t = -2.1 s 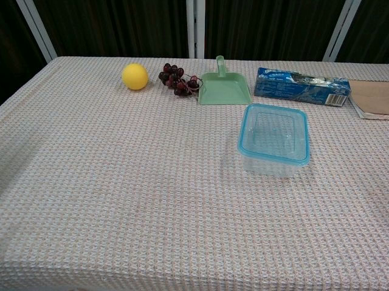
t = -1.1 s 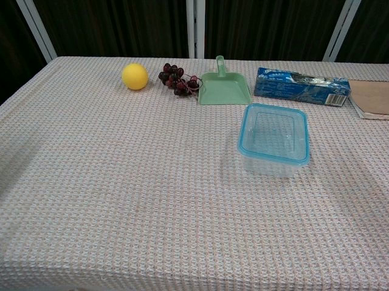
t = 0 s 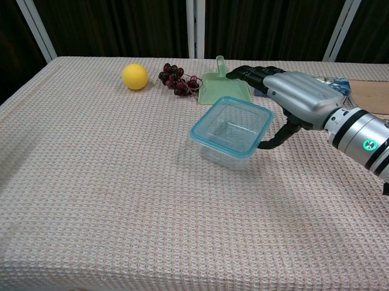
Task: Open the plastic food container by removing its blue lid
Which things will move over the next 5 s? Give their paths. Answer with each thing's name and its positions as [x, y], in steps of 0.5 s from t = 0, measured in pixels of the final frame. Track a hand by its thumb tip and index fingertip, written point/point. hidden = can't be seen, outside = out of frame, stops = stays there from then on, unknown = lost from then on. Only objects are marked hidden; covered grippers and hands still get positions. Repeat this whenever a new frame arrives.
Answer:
clear plastic food container: [231, 133] [203, 126] [194, 123] [194, 123] [180, 120] [171, 118] [171, 118] [171, 118] [171, 118] [173, 119] [181, 123]
translucent blue lid: [232, 127] [203, 118] [194, 116] [194, 116] [180, 113] [170, 110] [170, 110] [170, 110] [170, 110] [172, 112] [181, 115]
left robot hand: outside outside outside outside outside outside [94, 117]/[149, 63] [140, 123]/[193, 87] [137, 130]/[186, 94] [144, 134]/[187, 98] [159, 139]/[193, 101]
right robot hand: [257, 146]/[226, 76] [196, 145]/[161, 75] [203, 138]/[167, 69] [254, 129]/[220, 59] [215, 129]/[179, 64] [264, 99]/[245, 32] [335, 79]/[331, 0] [355, 96]/[341, 1] [352, 105]/[334, 12] [325, 120]/[302, 39] [254, 140]/[247, 98]

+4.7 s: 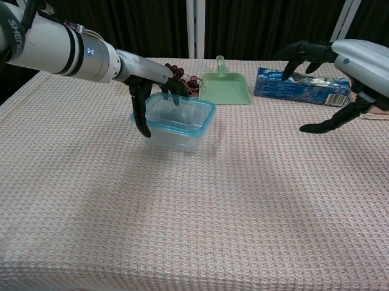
clear plastic food container: [174, 121] [185, 124] [188, 126] [191, 128] [190, 128] [190, 128] [191, 130] [191, 132] [190, 130] [187, 129] [186, 130]
translucent blue lid: [174, 114] [185, 116] [188, 118] [191, 120] [190, 119] [191, 117] [193, 117] [194, 116] [193, 113] [196, 105] [215, 89]
left robot hand: [149, 136]/[187, 101] [165, 141]/[198, 101] [168, 144]/[200, 102] [171, 147]/[201, 103] [170, 148]/[202, 103] [170, 149]/[202, 104] [171, 150]/[203, 104] [171, 151]/[205, 104] [170, 146]/[203, 99] [165, 133]/[201, 85] [138, 107]/[173, 55]
right robot hand: [300, 129]/[274, 58] [223, 147]/[229, 125] [218, 149]/[224, 128] [214, 150]/[221, 129] [213, 143]/[221, 121] [213, 137]/[223, 115] [208, 131]/[213, 113] [204, 128]/[197, 111] [203, 129]/[198, 114] [206, 120]/[220, 115] [226, 103]/[241, 99]

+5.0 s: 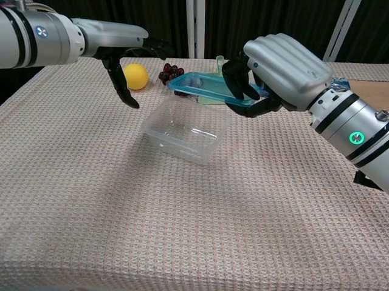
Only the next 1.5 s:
translucent blue lid: [215, 89] [288, 84] [308, 107] [309, 130]
left robot hand: [138, 107]/[173, 55] [59, 75]/[78, 9] outside outside
right robot hand: [226, 103]/[241, 99] [293, 94]/[308, 92] [319, 121]/[303, 66] outside

